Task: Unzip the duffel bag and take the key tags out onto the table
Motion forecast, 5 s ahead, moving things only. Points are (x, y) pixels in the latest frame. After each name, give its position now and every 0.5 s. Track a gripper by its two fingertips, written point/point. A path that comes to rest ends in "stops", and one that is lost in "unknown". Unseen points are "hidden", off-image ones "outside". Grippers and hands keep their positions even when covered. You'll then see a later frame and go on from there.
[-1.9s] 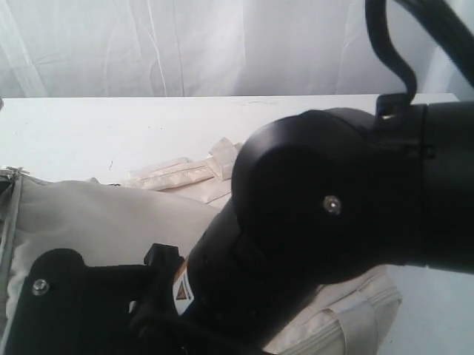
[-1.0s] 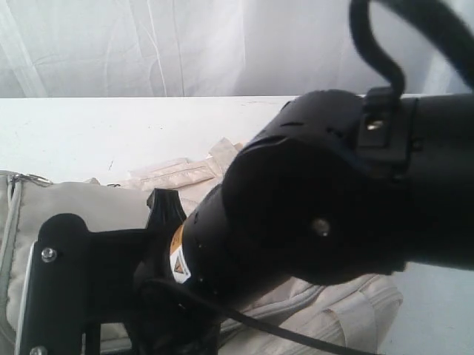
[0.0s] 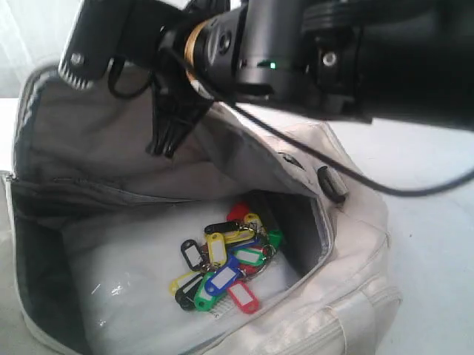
beige duffel bag: (191, 223) (191, 214) (191, 223) (191, 229) (192, 235) (193, 240) (192, 234) (187, 202) (190, 220) (193, 242) (194, 246)
robot's right gripper: (160, 74)/(161, 70) (166, 49)/(169, 48) (183, 85)/(210, 89) (227, 69)/(267, 35) (236, 166)/(275, 136) (224, 150)/(258, 112) (232, 226)/(235, 171) (234, 87)/(235, 86) (261, 80)/(277, 79) (258, 141)/(298, 106) (203, 235)/(230, 197)

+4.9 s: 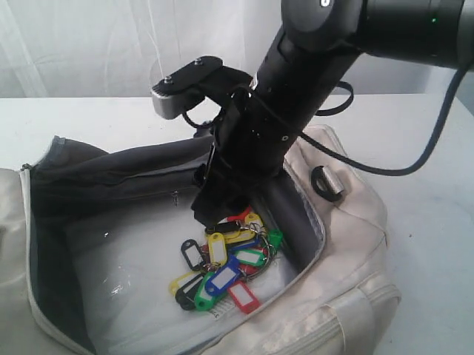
beige duffel bag: (194, 246) (194, 246) (194, 246) (194, 246) (194, 246) (181, 246) (150, 245) (143, 244) stops
bunch of colourful key tags: (226, 260) (222, 266) (261, 200) (300, 134) (355, 193) (366, 266) (294, 301) (281, 295) (317, 242) (324, 236) (321, 244)
robot's right gripper: (202, 219)/(229, 185) (227, 309)/(248, 262) (236, 291)/(244, 275) (271, 158)/(277, 148) (444, 119)/(454, 112) (327, 258)/(334, 255) (221, 311)/(228, 307) (214, 281)/(221, 278) (332, 218)/(338, 212) (339, 228)/(345, 223) (326, 229)/(357, 206)

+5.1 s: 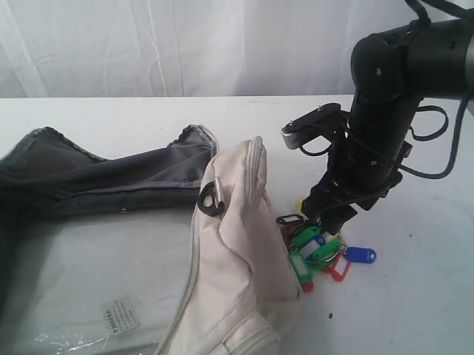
robot's right gripper: (327, 230)/(359, 207) (317, 138)/(355, 119) (423, 30)/(459, 18) (442, 94)/(442, 94) stops

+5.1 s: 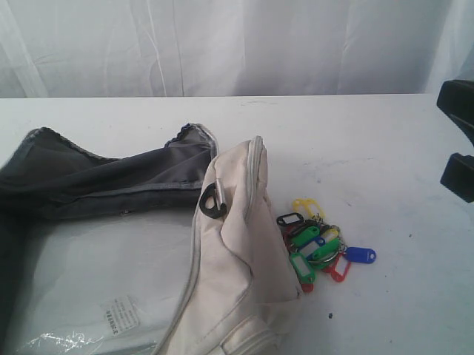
robot's right gripper: (441, 96)/(442, 96) (441, 96)/(442, 96) (445, 93)/(446, 93) outside outside outside outside outside stops

